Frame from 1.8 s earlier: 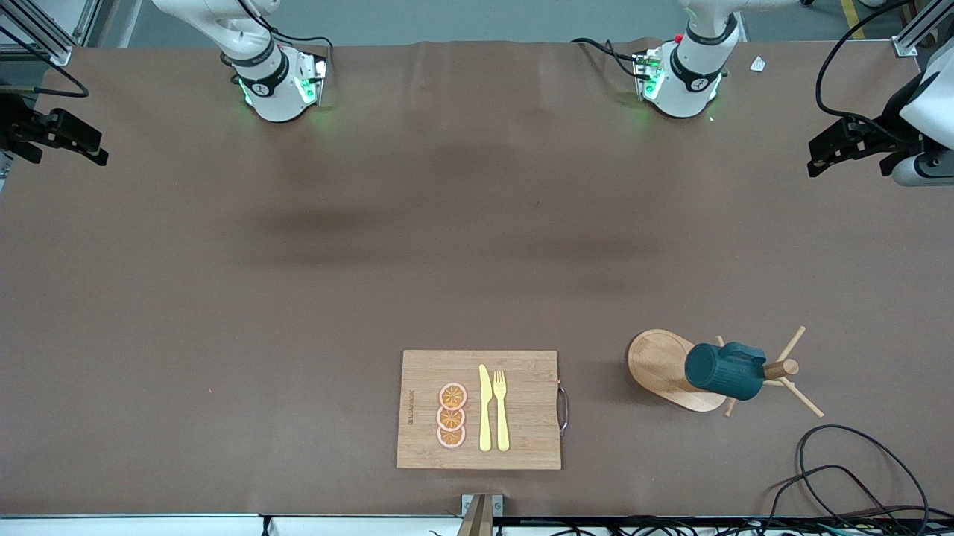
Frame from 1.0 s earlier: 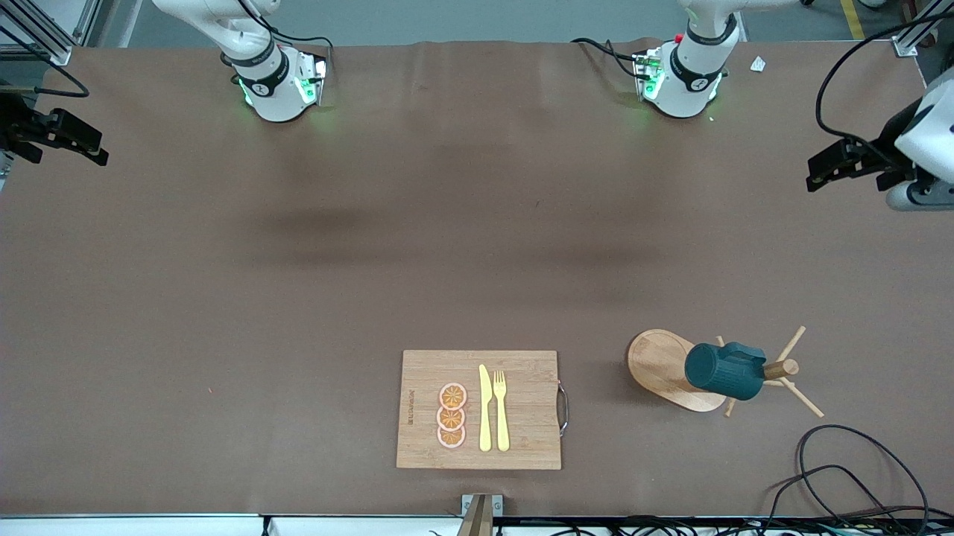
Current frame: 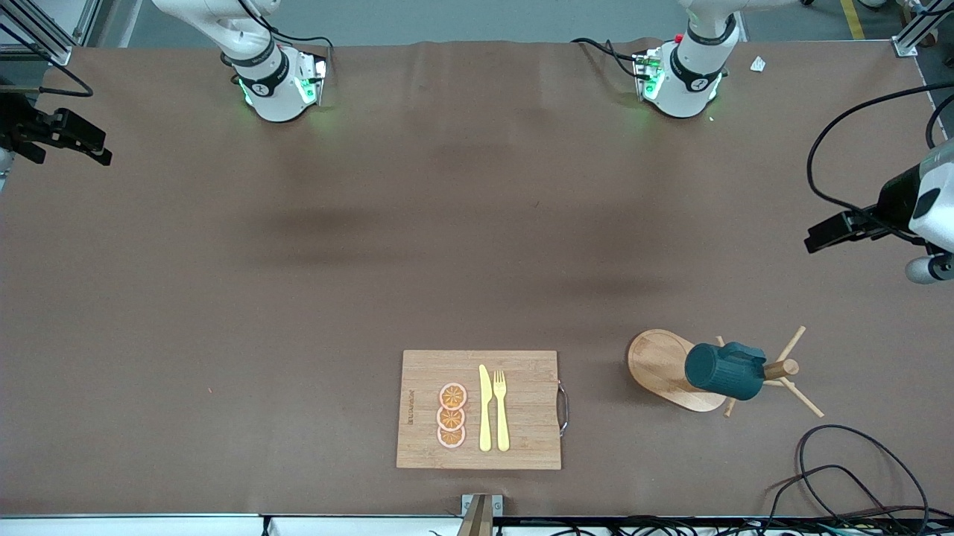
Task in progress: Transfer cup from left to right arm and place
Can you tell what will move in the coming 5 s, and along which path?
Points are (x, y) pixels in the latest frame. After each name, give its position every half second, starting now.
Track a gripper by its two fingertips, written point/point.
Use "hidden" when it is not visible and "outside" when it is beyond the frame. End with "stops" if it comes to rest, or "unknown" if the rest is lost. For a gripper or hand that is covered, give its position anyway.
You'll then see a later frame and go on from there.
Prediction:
robot's left gripper: (810, 245)/(868, 234) (794, 280)/(824, 246) (775, 301)/(779, 253) (786, 313)/(784, 263) (779, 333)/(772, 283) (770, 354)/(756, 306) (748, 370)/(734, 324) (737, 378)/(723, 333) (732, 385)/(719, 341) (729, 386)/(716, 344) (728, 391)/(716, 349)

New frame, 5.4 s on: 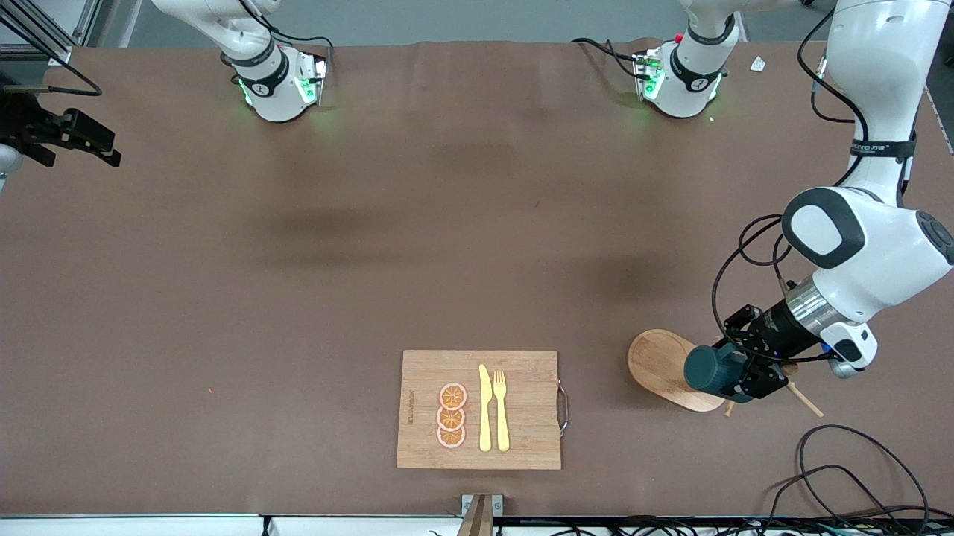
dark teal cup: (723, 372) (689, 364) (615, 346) (545, 325) (502, 304) (470, 285) (464, 276) stops
robot's left gripper: (725, 392)/(715, 354) (701, 391)/(691, 352) (595, 356)/(610, 325) (510, 328)/(543, 312) (464, 297)/(500, 289) (450, 288)/(484, 283) (444, 273)/(481, 268) (432, 212)/(467, 197) (421, 190)/(464, 169) (529, 259)/(578, 234) (675, 275)/(735, 259)
robot's right gripper: (55, 161)/(116, 161) (53, 159)/(115, 159) (50, 159)/(112, 159) (51, 157)/(113, 156) (51, 155)/(112, 154) (51, 155)/(112, 154) (53, 157)/(114, 156) (105, 184)/(158, 180) (215, 232)/(262, 233) (300, 249)/(343, 256) (377, 261)/(415, 273)

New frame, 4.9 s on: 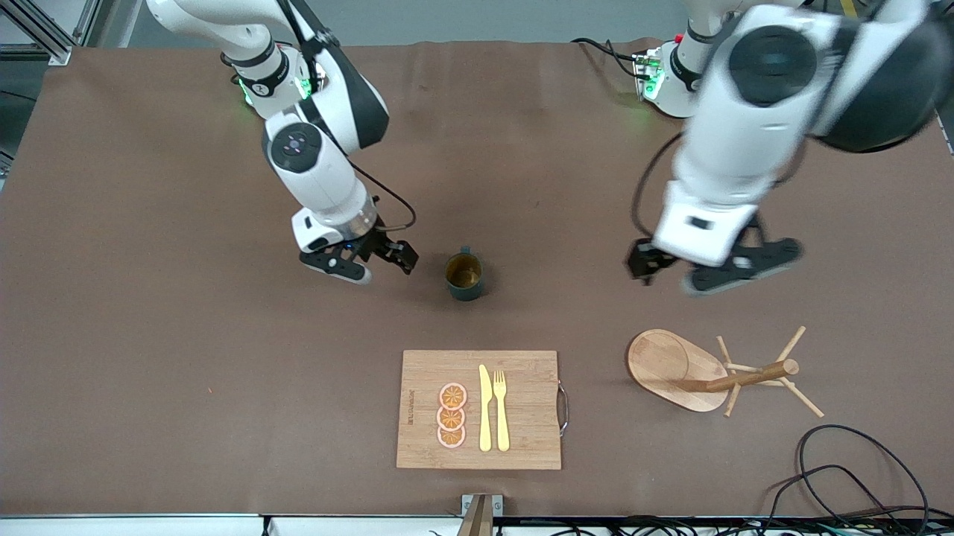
dark teal cup: (464, 275) (464, 275) (464, 275) (464, 275) (463, 276) (460, 280) (455, 281) (398, 281) (337, 280) (276, 278) (231, 276)
robot's left gripper: (646, 278)/(703, 260) (766, 250)/(834, 245) (831, 209)/(901, 208) (821, 204)/(887, 202) (824, 203)/(888, 200) (824, 189)/(888, 186) (823, 189)/(887, 185) (818, 188)/(882, 186) (817, 187)/(881, 185) (805, 185)/(869, 185) (804, 182)/(868, 181)
robot's right gripper: (368, 258)/(407, 270) (409, 263)/(449, 271) (414, 261)/(455, 264) (420, 275)/(460, 277) (431, 282)/(451, 283) (437, 283)/(444, 283) (435, 284)/(437, 284) (370, 290)/(373, 289) (320, 279)/(322, 279) (255, 282)/(257, 282) (202, 283)/(205, 283)

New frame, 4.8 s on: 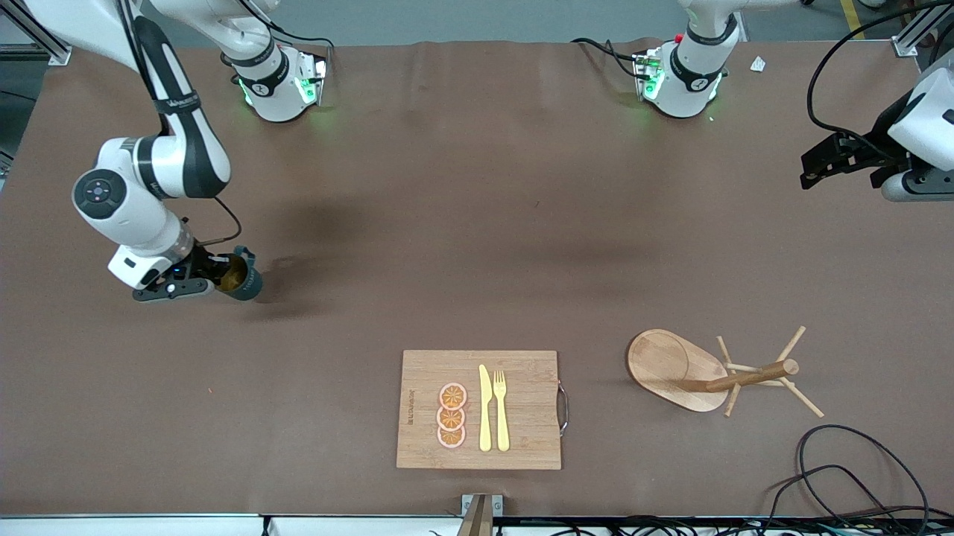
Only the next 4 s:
dark teal cup: (237, 275) (216, 278) (209, 278) stops
robot's right gripper: (213, 281)/(216, 281) (192, 290)/(194, 289) (191, 291)/(192, 289) (180, 302)/(199, 286) (141, 310)/(180, 280) (85, 242)/(137, 226) (51, 183)/(108, 178) (69, 157)/(127, 154) (54, 140)/(116, 140)

